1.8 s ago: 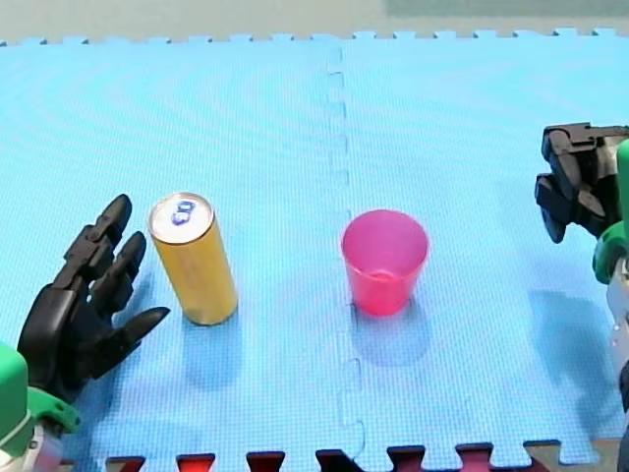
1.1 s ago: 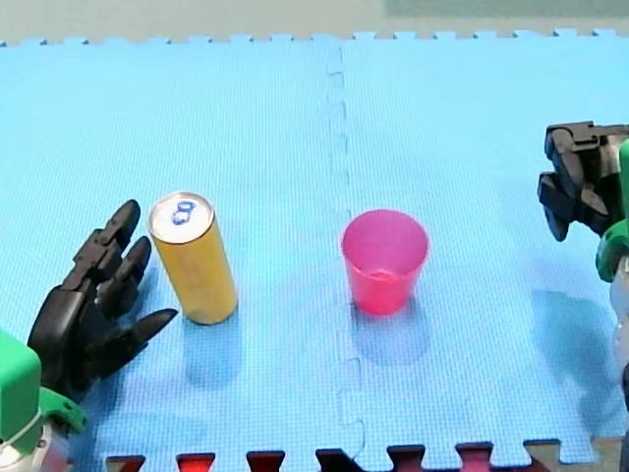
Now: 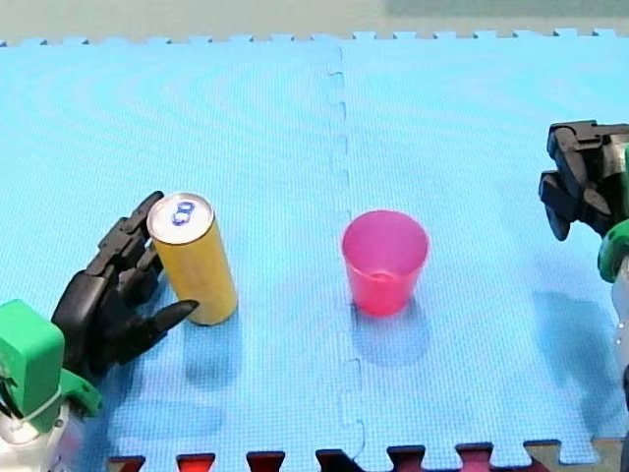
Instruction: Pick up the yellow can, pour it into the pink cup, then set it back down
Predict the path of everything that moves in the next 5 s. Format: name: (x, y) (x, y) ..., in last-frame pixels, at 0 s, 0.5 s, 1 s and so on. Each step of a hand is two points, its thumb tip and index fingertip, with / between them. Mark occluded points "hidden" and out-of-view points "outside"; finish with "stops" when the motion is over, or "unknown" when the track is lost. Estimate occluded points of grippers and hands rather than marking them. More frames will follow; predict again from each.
yellow can: (194, 260) (194, 260) (194, 260) (197, 260) (202, 261) (209, 259) (212, 240) (211, 204) (228, 169) (250, 109) (261, 78)
left robot hand: (198, 303)/(160, 193) (201, 297)/(166, 187) (210, 290)/(174, 180) (224, 288)/(189, 175) (235, 289)/(205, 177) (241, 281)/(218, 186) (243, 260)/(225, 175) (241, 228)/(226, 140) (259, 195)/(243, 103) (285, 141)/(246, 47) (300, 123)/(274, 19)
right robot hand: (562, 239)/(607, 211) (562, 239)/(607, 211) (561, 238)/(607, 211) (559, 238)/(606, 210) (559, 238)/(605, 213) (559, 241)/(605, 215) (557, 242)/(604, 215) (555, 241)/(602, 215) (550, 244)/(595, 218) (547, 247)/(591, 221) (542, 247)/(587, 221)

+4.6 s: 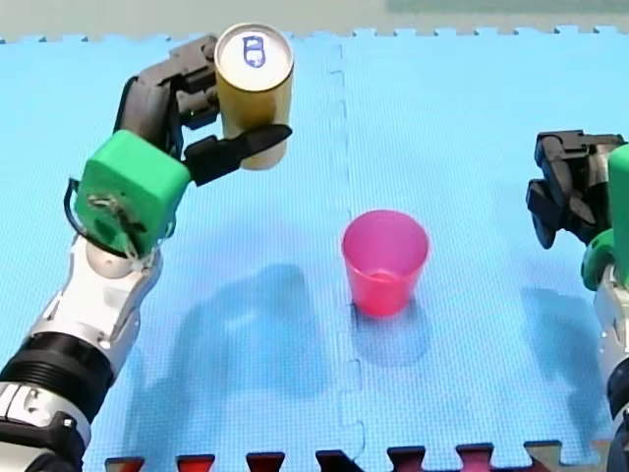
yellow can: (255, 95) (263, 74) (273, 78) (313, 118) (315, 133) (310, 143) (304, 146) (302, 145) (305, 148) (306, 148) (300, 148)
left robot hand: (291, 130)/(246, 34) (302, 121)/(281, 15) (308, 125)/(295, 19) (342, 170)/(346, 65) (337, 184)/(354, 82) (326, 191)/(355, 94) (317, 193)/(353, 98) (313, 190)/(351, 100) (313, 192)/(354, 105) (312, 191)/(353, 114) (305, 192)/(345, 118)
right robot hand: (546, 248)/(591, 221) (541, 247)/(585, 220) (538, 248)/(581, 222) stops

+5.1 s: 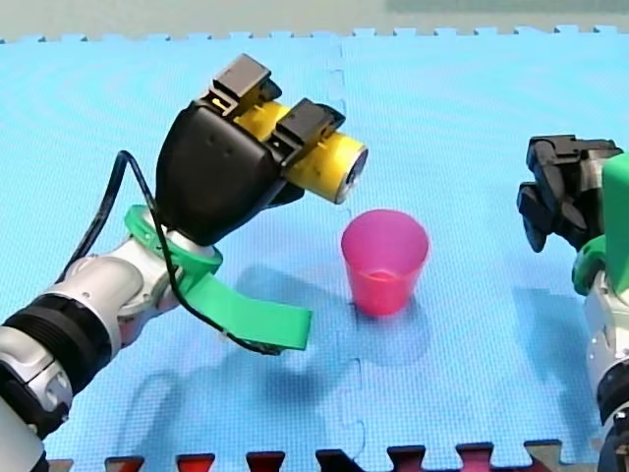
yellow can: (299, 148) (265, 141) (230, 144) (204, 161) (198, 171) (193, 195) (207, 217) (225, 241) (232, 255) (230, 256) (220, 247)
left robot hand: (304, 192)/(343, 118) (288, 186)/(308, 99) (265, 182)/(250, 84) (248, 193)/(206, 99) (241, 201)/(195, 111) (232, 212)/(182, 133) (243, 231)/(195, 157) (259, 255)/(218, 182) (268, 271)/(230, 196) (266, 273)/(226, 199) (252, 268)/(197, 202)
right robot hand: (538, 251)/(583, 226) (543, 251)/(588, 225) (543, 250)/(588, 224) (545, 250)/(589, 223) (545, 250)/(590, 223) (546, 249)/(591, 222) (547, 249)/(592, 222) (549, 250)/(594, 223) (551, 251)/(598, 225) (555, 249)/(603, 223) (556, 246)/(603, 221)

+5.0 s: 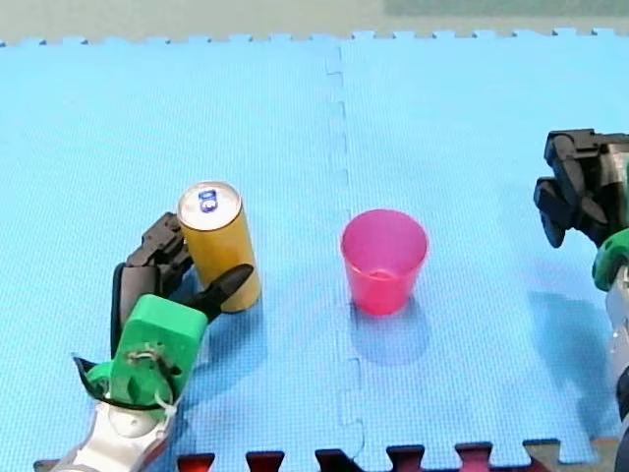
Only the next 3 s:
left robot hand: (252, 266)/(198, 204) (259, 287)/(185, 187) (260, 289)/(188, 179) (223, 271)/(153, 159) (217, 273)/(149, 160) (221, 282)/(158, 169) (220, 286)/(162, 177)

